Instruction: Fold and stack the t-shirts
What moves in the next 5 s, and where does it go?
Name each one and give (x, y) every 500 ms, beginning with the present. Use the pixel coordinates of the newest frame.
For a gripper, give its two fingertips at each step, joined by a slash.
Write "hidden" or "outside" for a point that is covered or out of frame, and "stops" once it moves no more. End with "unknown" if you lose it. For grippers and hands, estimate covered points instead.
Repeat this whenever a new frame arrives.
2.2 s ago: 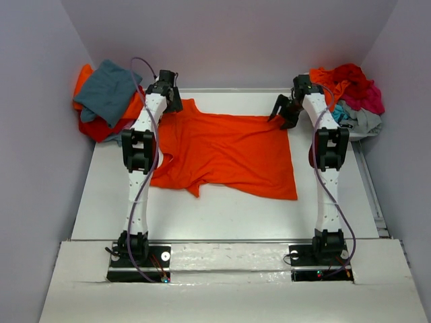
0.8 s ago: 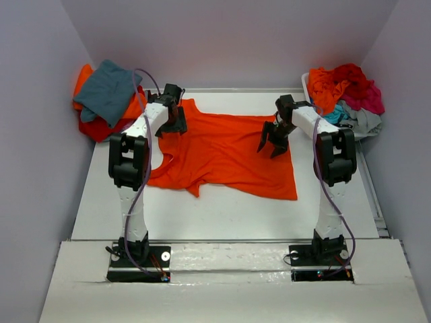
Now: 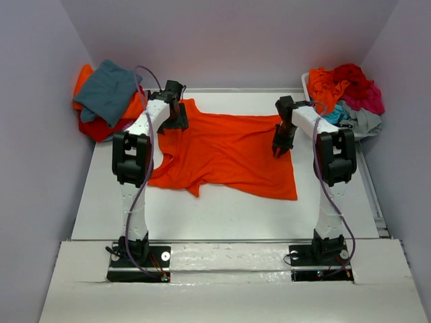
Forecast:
robot's left gripper: (165, 134)/(182, 131) (165, 135)/(182, 132) (166, 142)/(182, 137) (166, 142)/(181, 136) (164, 142)/(179, 136) (161, 139)/(177, 133) (155, 137)/(171, 131) (159, 144)/(170, 140) (164, 148)/(168, 146) (166, 145)/(166, 145) (163, 136)/(163, 136)
robot's right gripper: (275, 156)/(278, 157) (278, 157)/(281, 158) (279, 157)/(282, 158) (279, 159)/(282, 159) (282, 161)/(285, 161) (286, 161)/(289, 162) stops

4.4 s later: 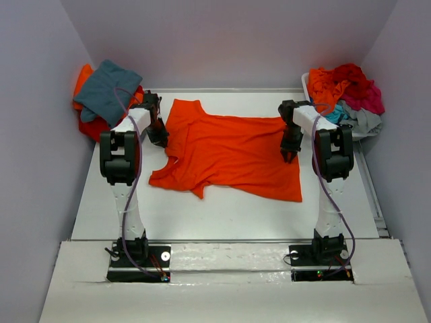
robot's left gripper: (166, 146)/(166, 146) (164, 138)/(164, 138) (159, 133)/(159, 133) (155, 132)/(155, 132) (149, 133)/(159, 130) (149, 130)/(162, 125) (153, 107)/(168, 103) (168, 105)/(182, 101) (175, 107)/(189, 103) (178, 103)/(191, 98) (179, 109)/(192, 104)
robot's right gripper: (289, 161)/(292, 162) (289, 161)/(292, 162) (290, 161)/(293, 162) (292, 161)/(295, 162) (293, 159)/(296, 160) (289, 158)/(295, 159) (287, 131)/(293, 133) (282, 115)/(289, 119) (282, 119)/(288, 122) (285, 118)/(291, 122) (288, 119)/(294, 122)

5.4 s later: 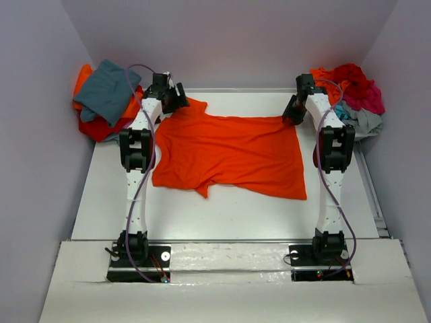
robot's left gripper: (175, 110)/(188, 105) (169, 104)/(182, 98) (169, 108)/(182, 102) (171, 107)/(185, 101) (178, 107)/(191, 100) (178, 107)/(190, 99) (176, 107)/(188, 100) (173, 108)/(186, 101) (169, 109)/(181, 102) stops
robot's right gripper: (286, 122)/(291, 125) (287, 126)/(293, 129) (288, 127)/(293, 130) (288, 125)/(297, 129) (288, 121)/(297, 126) (288, 122)/(296, 126) (289, 123)/(297, 127) (291, 123)/(300, 127) (288, 118)/(300, 123) (294, 118)/(298, 119) (294, 117)/(297, 118)

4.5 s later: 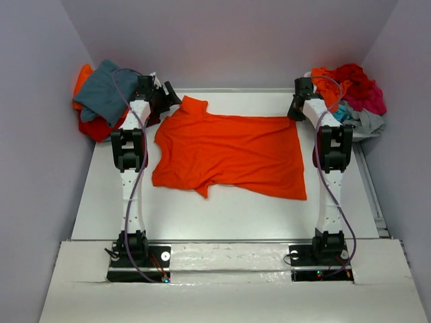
robot's left gripper: (168, 109)/(180, 103) (171, 109)/(182, 103) (182, 109)/(192, 103) (179, 108)/(185, 104) (176, 107)/(182, 103) (181, 107)/(186, 103) (186, 108)/(188, 106) (186, 108)/(188, 106) (184, 108)/(186, 106) (182, 108)/(184, 107) (181, 109)/(183, 107)
robot's right gripper: (294, 118)/(297, 119) (294, 117)/(297, 119) (294, 118)/(298, 119) (295, 118)/(297, 119) (295, 119)/(297, 119) (296, 117)/(298, 118) (301, 111)/(303, 112) (297, 107)/(304, 110) (294, 111)/(300, 114) (292, 117)/(298, 119) (293, 119)/(298, 121)

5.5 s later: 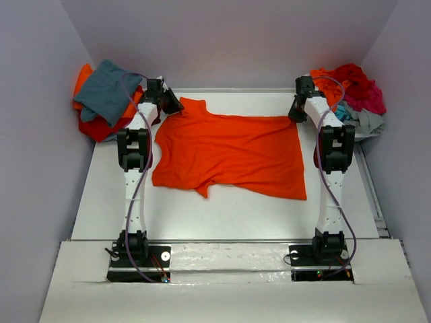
orange t-shirt: (228, 150) (228, 150) (228, 150) (228, 150) (228, 149) (228, 149) (228, 151) (229, 154) (229, 157) (230, 159) (230, 161)
robot's left gripper: (180, 109)/(182, 107) (181, 108)/(181, 108) (179, 109)/(179, 109) (179, 109)/(179, 109) (177, 95)/(177, 95) (179, 100)/(179, 100) (179, 99)/(179, 99) (185, 111)/(185, 111) (180, 118)/(180, 118) (178, 127)/(178, 127) (177, 137)/(177, 137)
robot's right gripper: (295, 120)/(297, 121) (295, 120)/(297, 121) (297, 121)/(297, 121) (297, 122)/(297, 122) (299, 119)/(299, 119) (299, 118)/(299, 118) (296, 121)/(296, 121) (294, 123)/(294, 123) (294, 130)/(294, 130) (295, 136)/(295, 136) (294, 151)/(294, 151)

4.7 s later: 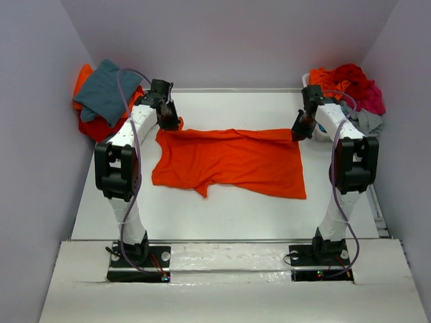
robot's left gripper: (178, 129)/(178, 129) (176, 143)/(176, 143) (177, 144)/(177, 144) (177, 144)/(177, 144) (177, 143)/(177, 143) (177, 142)/(177, 142) (177, 142)/(177, 142) (177, 142)/(177, 142) (177, 142)/(177, 142) (176, 142)/(176, 142) (174, 143)/(174, 143)
robot's right gripper: (295, 140)/(295, 140) (292, 152)/(296, 154) (289, 149)/(298, 153) (290, 143)/(297, 146) (290, 143)/(297, 146) (291, 144)/(297, 147) (293, 147)/(295, 148) (294, 148)/(294, 148) (295, 148)/(295, 148) (297, 145)/(297, 145) (300, 144)/(300, 144)

